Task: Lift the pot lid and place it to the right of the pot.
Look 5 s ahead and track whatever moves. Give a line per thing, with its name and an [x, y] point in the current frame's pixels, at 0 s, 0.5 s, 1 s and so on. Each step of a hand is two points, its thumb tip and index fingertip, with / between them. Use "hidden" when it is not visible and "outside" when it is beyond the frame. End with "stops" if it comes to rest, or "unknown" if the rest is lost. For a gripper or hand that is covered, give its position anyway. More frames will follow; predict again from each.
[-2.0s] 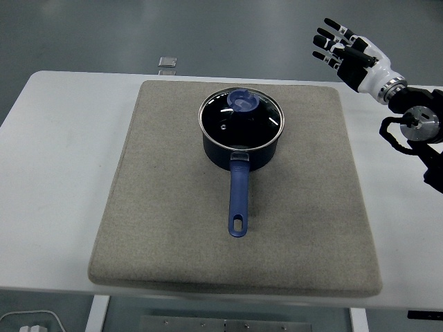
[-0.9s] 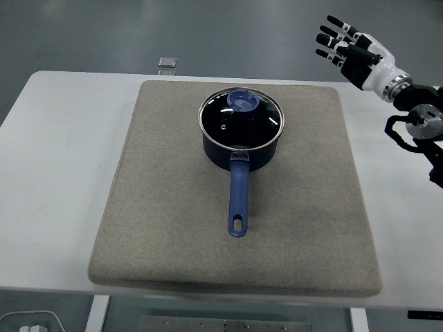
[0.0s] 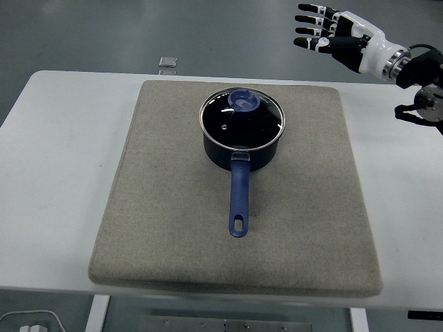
black and white robot hand: [296, 41]/[300, 6] [271, 80]/[264, 36] [268, 95]/[250, 50] [264, 103]/[234, 63] [266, 109]/[230, 75] [259, 120]/[216, 93] [264, 117]/[222, 90] [260, 116]/[225, 94] stops

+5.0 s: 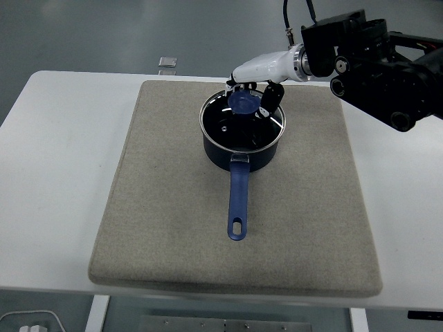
glass pot lid with blue knob: [242, 120] [240, 112] [275, 92] [318, 82] [346, 98] [333, 116] [327, 121] [323, 125] stops
black and white robot hand: [258, 116]/[226, 95] [257, 107]/[225, 88] [287, 88]/[261, 68] [330, 80]/[309, 60] [358, 97]/[340, 75] [343, 116]/[327, 96] [336, 121]/[321, 99] [334, 123]/[316, 99] [326, 113]/[309, 80] [303, 78]/[299, 41] [296, 44]/[300, 12]

